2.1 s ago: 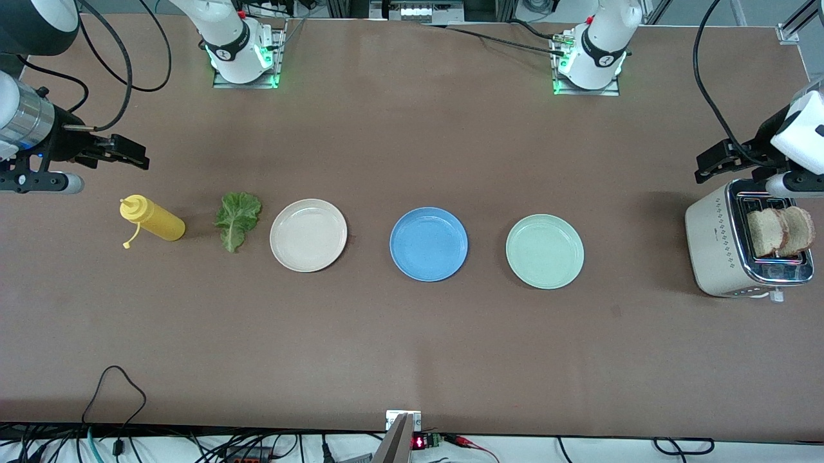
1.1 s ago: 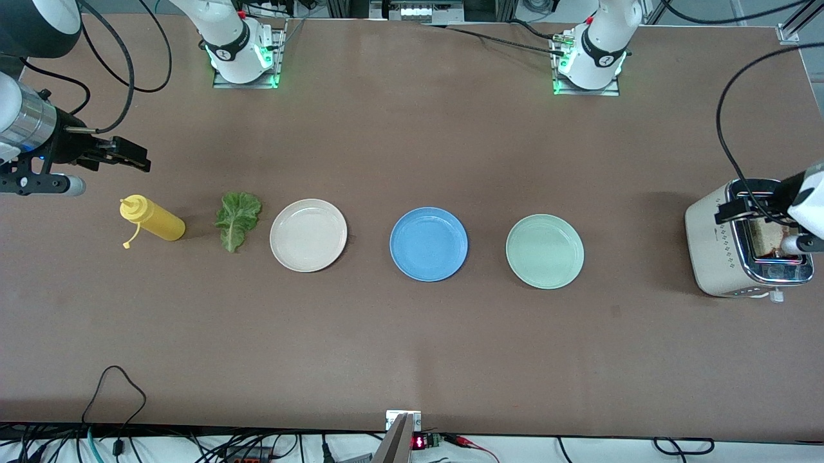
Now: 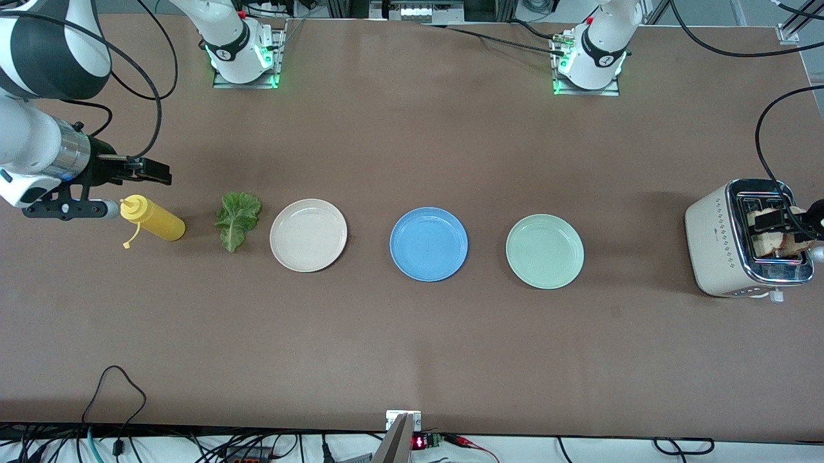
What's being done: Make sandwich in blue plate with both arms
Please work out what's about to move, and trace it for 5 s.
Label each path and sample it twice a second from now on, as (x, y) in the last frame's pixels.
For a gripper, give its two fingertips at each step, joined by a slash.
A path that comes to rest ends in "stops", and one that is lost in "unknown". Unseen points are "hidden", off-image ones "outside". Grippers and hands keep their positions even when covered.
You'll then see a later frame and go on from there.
bread slice: (766, 233) (766, 233) (765, 231) (771, 230) (711, 226) (610, 230) (509, 233) (424, 236) (415, 237) (425, 244) (431, 246)
green lettuce leaf: (237, 219) (237, 219) (237, 219) (237, 219) (237, 219) (234, 217) (231, 216) (232, 213) (255, 204) (272, 205) (321, 207)
robot's left gripper: (751, 232)/(793, 239) (749, 231)/(788, 237) (753, 231)/(764, 233) (783, 226)/(787, 227) (721, 219)/(724, 221) (572, 231)/(576, 232) (477, 231)/(479, 232) (424, 229)/(426, 229) (418, 231)/(422, 231) (427, 240)/(449, 243) (473, 251)/(500, 254)
robot's right gripper: (122, 180)/(167, 180) (152, 197)/(194, 196) (189, 214)/(226, 213) (209, 226)/(243, 224) (212, 230)/(245, 227) (219, 230)/(240, 228) (227, 234)/(229, 233) (214, 233)/(217, 233) (242, 223)/(244, 224) (252, 225)/(255, 225) (299, 219)/(301, 220)

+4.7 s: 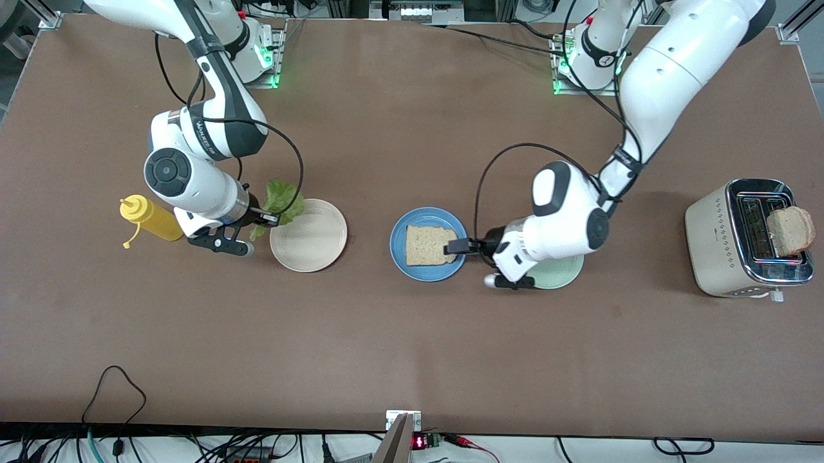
green lettuce leaf: (279, 206) (347, 208) (412, 225) (432, 231) (437, 237) stops
robot's left gripper: (445, 250)/(471, 252) (500, 251)/(530, 256) (591, 265)/(633, 272) (675, 245)/(728, 244) (708, 210)/(763, 209) (695, 203)/(749, 202) (686, 208)/(739, 208) (678, 209)/(729, 209) stops
robot's right gripper: (264, 223)/(266, 224) (327, 218)/(328, 219) (386, 231)/(388, 233) (418, 238)/(418, 240) (416, 230)/(424, 248) (402, 227)/(417, 256) (305, 214)/(336, 236) (209, 197)/(248, 202) (109, 188)/(147, 174) (61, 197)/(92, 169) (78, 210)/(97, 177)

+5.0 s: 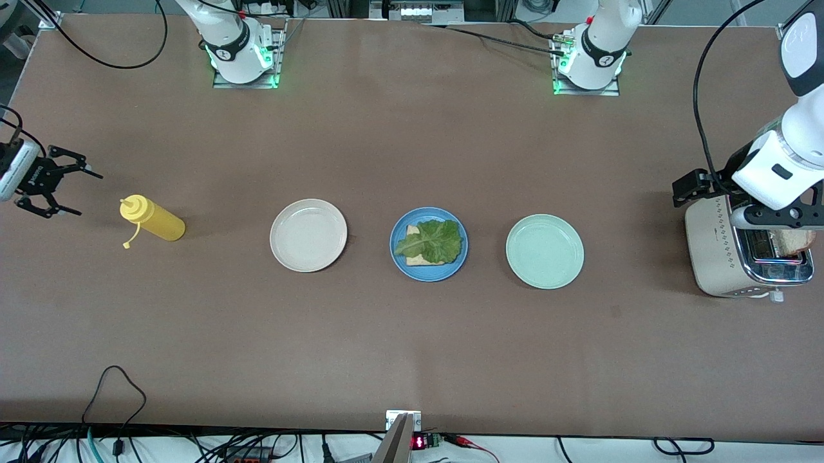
yellow mustard bottle: (153, 219) (153, 219) (153, 219) (157, 219) (162, 219) (179, 222) (204, 228) (243, 227) (299, 216) (355, 206) (379, 208)
robot's left gripper: (676, 202)/(727, 202) (676, 198)/(727, 198) (676, 197)/(727, 197) (674, 197)/(726, 198) (675, 198)/(726, 199) (675, 204)/(727, 205) (673, 204)/(724, 205) (673, 203)/(723, 204) (673, 203)/(724, 204) (695, 210)/(745, 208) (701, 213)/(750, 210)
robot's right gripper: (81, 212)/(101, 179) (123, 227)/(137, 195) (138, 236)/(151, 205) (154, 237)/(165, 205) (166, 240)/(176, 208) (191, 241)/(195, 221) (206, 250)/(209, 228) (246, 238)/(251, 220) (309, 220)/(315, 203) (356, 212)/(362, 197) (371, 221)/(377, 206)

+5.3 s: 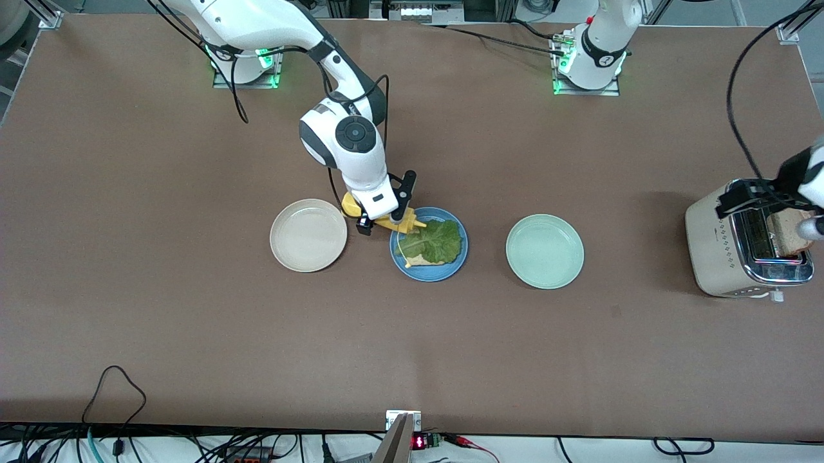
bread slice: (792, 230) (792, 230) (792, 230) (792, 230) (791, 230) (795, 229) (770, 230) (665, 236) (529, 259) (465, 251) (434, 241)
yellow mustard bottle: (381, 213) (364, 225) (296, 228) (218, 219) (174, 205) (160, 199) stops
robot's left gripper: (723, 214)/(772, 208) (788, 216)/outside (798, 210)/outside (780, 212)/(812, 217) (775, 215)/(795, 219) (792, 220)/(796, 221) outside (688, 212)/(690, 214) (536, 240)/(539, 241) (453, 236)/(456, 237) (431, 219)/(433, 220)
robot's right gripper: (372, 226)/(377, 211) (356, 238)/(363, 223) (274, 239)/(282, 221) (212, 234)/(217, 215) (182, 224)/(184, 205) (180, 210)/(181, 194) (185, 213)/(185, 198) (179, 212)/(181, 197) (181, 215)/(182, 193) (173, 218)/(175, 186) (152, 219)/(155, 188)

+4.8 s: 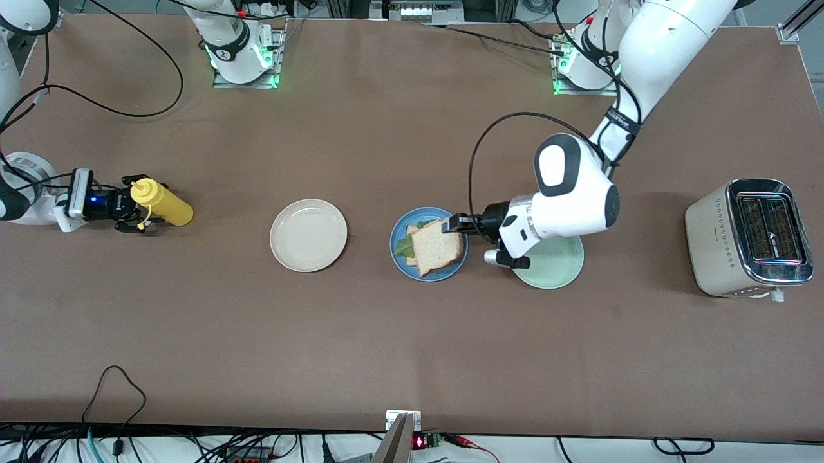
robot's left gripper: (442, 229)/(444, 229) (431, 216)/(433, 216) (435, 216)/(438, 217) (438, 220)/(449, 223) (439, 226)/(460, 231) (445, 229)/(466, 233) (456, 224)/(478, 230) (519, 228)/(543, 238) (593, 240)/(630, 250) (686, 228)/(735, 231) (690, 188)/(740, 190)
robot's right gripper: (164, 218)/(167, 187) (134, 217)/(137, 185) (87, 210)/(88, 174) (50, 191)/(48, 143) (100, 162)/(112, 109) (132, 165)/(172, 131) (125, 168)/(171, 148) (101, 187)/(151, 170) (102, 169)/(152, 155) (96, 161)/(148, 149) (93, 160)/(145, 149)

